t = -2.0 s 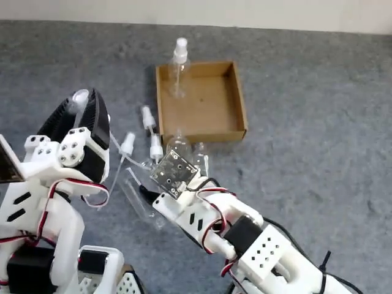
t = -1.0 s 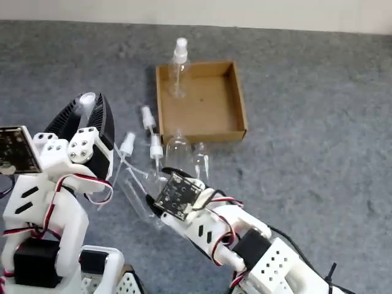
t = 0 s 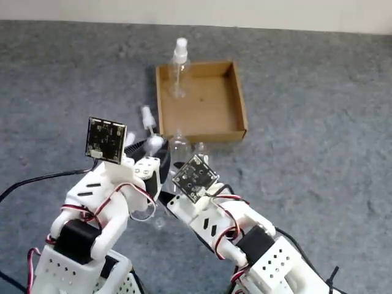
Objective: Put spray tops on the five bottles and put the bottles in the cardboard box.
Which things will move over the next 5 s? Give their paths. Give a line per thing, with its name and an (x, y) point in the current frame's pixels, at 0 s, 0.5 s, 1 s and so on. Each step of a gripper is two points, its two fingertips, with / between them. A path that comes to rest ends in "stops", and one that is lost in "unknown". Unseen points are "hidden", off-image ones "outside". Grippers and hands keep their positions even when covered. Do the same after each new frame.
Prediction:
white spray top: (160, 160) (170, 115) (172, 105) (174, 95) (169, 124) (167, 119) (169, 94) (158, 90) (124, 105) (97, 112) (88, 115)
clear plastic bottle: (186, 183) (191, 165) (197, 161) (204, 157) (196, 176) (198, 167) (195, 143) (178, 129) (160, 126) (184, 124) (232, 148)
left gripper: (148, 140)/(167, 141) (139, 140)/(154, 141) (125, 132)/(139, 131) (112, 124)/(124, 122) (129, 107)/(141, 107) (130, 96)/(141, 97) (120, 123)/(144, 126) (115, 146)/(155, 154) (124, 152)/(170, 171) (122, 159)/(148, 167) (105, 150)/(118, 150)
right gripper: (157, 192)/(175, 164) (162, 156)/(187, 138) (168, 151)/(195, 131) (175, 146)/(204, 125) (169, 171)/(193, 150) (173, 164)/(197, 144) (171, 133)/(196, 118) (156, 119)/(181, 105) (138, 121)/(163, 104) (164, 124)/(188, 107) (214, 144)/(239, 132)

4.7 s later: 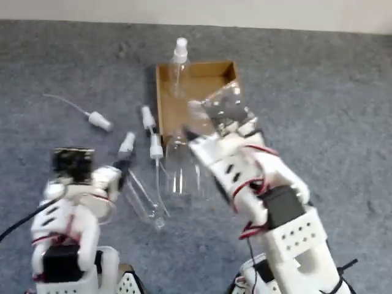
white spray top: (88, 115) (88, 115) (88, 115) (94, 118) hidden hidden (91, 146) (87, 155) (85, 165) (85, 162) (86, 150)
clear plastic bottle: (202, 126) (253, 163) (303, 199) (303, 199) (304, 199) (305, 199) (301, 190) (300, 188) (299, 188) (288, 184) (235, 175)
left gripper: (118, 160)/(129, 159) (97, 143)/(110, 145) (77, 126)/(91, 131) (94, 114)/(104, 133) (96, 118)/(105, 131) (93, 121)/(103, 127) (94, 132)/(105, 140) (91, 143)/(104, 149) (89, 149)/(103, 155) (88, 146)/(103, 151) (82, 130)/(101, 131)
right gripper: (184, 128)/(208, 111) (235, 155)/(259, 146) (286, 181)/(309, 181) (286, 181)/(309, 181) (287, 181)/(310, 182) (288, 180)/(311, 181) (283, 173)/(310, 173) (282, 169)/(309, 170) (282, 172)/(309, 173) (270, 172)/(299, 171) (219, 174)/(245, 163)

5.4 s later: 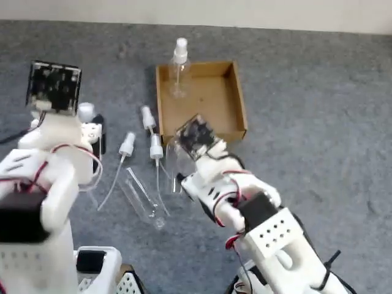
white spray top: (88, 140) (105, 112) (105, 116) (134, 138) (150, 151) (149, 144) (149, 137) (163, 123) (181, 108) (171, 76) (147, 96)
clear plastic bottle: (194, 168) (167, 186) (162, 190) (164, 188) (175, 177) (176, 171) (177, 170) (185, 157) (195, 140) (182, 109) (162, 124)
left gripper: (77, 116)/(99, 115) (78, 83)/(107, 78) (79, 89)/(107, 85) (116, 119)/(143, 116) (136, 137)/(159, 135) (132, 132)/(156, 131) (131, 132)/(162, 134) (127, 139)/(166, 146) (123, 146)/(170, 160) (131, 143)/(174, 157) (137, 139)/(178, 160)
right gripper: (178, 175)/(202, 157) (145, 195)/(167, 169) (140, 198)/(160, 171) (142, 194)/(163, 169) (153, 182)/(175, 158) (152, 176)/(176, 153) (153, 173)/(175, 147) (162, 157)/(185, 136) (172, 138)/(197, 124) (161, 105)/(186, 93) (138, 124)/(164, 105)

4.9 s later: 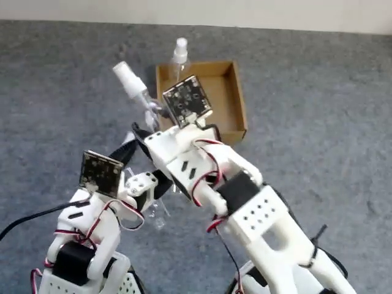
white spray top: (137, 91) (187, 113) (214, 76) (224, 60) (223, 58) (223, 56) (225, 56) (226, 56) (226, 56) (226, 56) hidden
clear plastic bottle: (155, 123) (189, 130) (212, 92) (222, 77) (221, 77) (222, 77) (224, 76) hidden hidden hidden hidden
left gripper: (137, 140)/(178, 160) (136, 137)/(179, 159) (133, 137)/(162, 147) (129, 135)/(152, 140) (124, 133)/(146, 135) (121, 132)/(142, 133) stops
right gripper: (133, 123)/(156, 104) (156, 126)/(197, 109) (189, 85)/(222, 77) (204, 71)/(233, 66) (207, 75)/(234, 70) (209, 77)/(236, 72) (208, 77)/(239, 72) (209, 71)/(241, 66) (211, 54)/(244, 49) (210, 54)/(246, 49) (203, 86)/(236, 80)

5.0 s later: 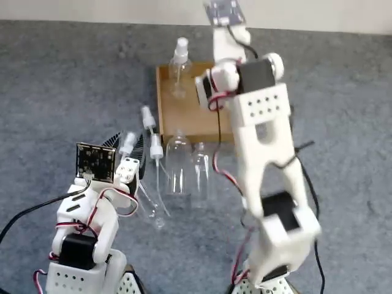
white spray top: (121, 161) (121, 161) (121, 161) (121, 161) (121, 161) (121, 161) (118, 162) (102, 145) (95, 144) hidden hidden
clear plastic bottle: (202, 175) (202, 175) (202, 175) (221, 181) (269, 194) (302, 204) (306, 205) (310, 200) (307, 197) (307, 187) (304, 177)
left gripper: (121, 132)/(142, 133) (108, 141)/(126, 142) (96, 150)/(109, 150) (89, 150)/(101, 149) (86, 143)/(100, 144) (111, 135)/(127, 139) (119, 142)/(133, 146) (111, 122)/(125, 125) (105, 124)/(120, 129) (103, 127)/(118, 133) (99, 123)/(115, 128)
right gripper: (203, 86)/(236, 80) (194, 119)/(226, 113) (185, 152)/(215, 147) (203, 170)/(230, 166) (251, 184)/(277, 182) (283, 196)/(309, 195) (288, 198)/(313, 197) (295, 189)/(319, 191) (296, 181)/(320, 184) (297, 171)/(322, 175) (292, 160)/(318, 163)

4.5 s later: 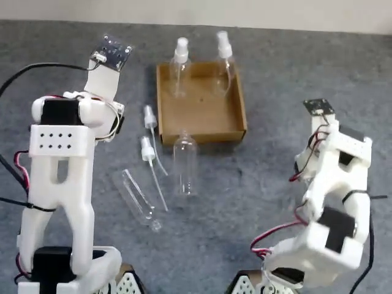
white spray top: hidden hidden hidden hidden hidden (89, 124) (117, 125) (137, 144) (149, 158) (156, 160) (157, 159)
clear plastic bottle: (307, 187) (304, 177) (301, 166) (297, 156) (229, 176) (160, 196) (160, 196) (164, 195) (173, 190) (181, 185) (182, 184)
left gripper: (103, 127)/(118, 133) (99, 123)/(115, 128) (95, 119)/(111, 122) (91, 115)/(108, 117) (76, 106)/(101, 104) (62, 97)/(93, 91) (97, 98)/(125, 94) (122, 120)/(146, 118) (134, 139)/(157, 139) (142, 143)/(164, 147) (143, 144)/(167, 149)
right gripper: (297, 171)/(322, 175) (292, 160)/(318, 163) (287, 149)/(314, 150) (282, 138)/(310, 138) (208, 169)/(230, 156) (133, 201)/(151, 174) (133, 201)/(151, 174) (137, 201)/(153, 172) (146, 198)/(160, 166) (154, 194)/(167, 159) (154, 192)/(168, 158)

